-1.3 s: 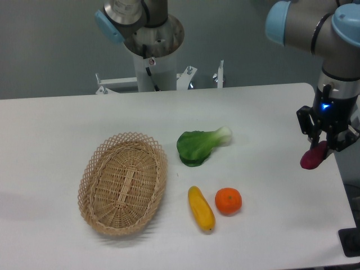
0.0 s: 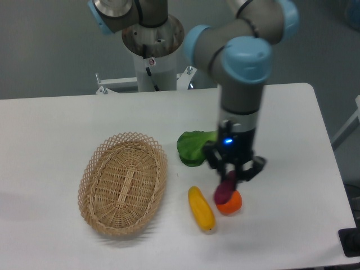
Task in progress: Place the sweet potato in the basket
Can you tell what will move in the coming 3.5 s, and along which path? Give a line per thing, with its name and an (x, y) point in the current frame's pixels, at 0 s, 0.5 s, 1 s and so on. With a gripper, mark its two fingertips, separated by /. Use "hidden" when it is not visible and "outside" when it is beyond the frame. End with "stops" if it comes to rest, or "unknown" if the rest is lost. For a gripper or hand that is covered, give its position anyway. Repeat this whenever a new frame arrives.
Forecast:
purple sweet potato: (226, 188) (161, 192) (137, 184) (125, 182) (120, 185) stops
gripper: (231, 188)/(221, 185) (168, 188)/(161, 185) (141, 183)/(135, 180) (124, 185)/(118, 180) (132, 188)/(111, 173) (165, 202)/(137, 191) (253, 193)/(216, 186) (305, 164)/(269, 148)

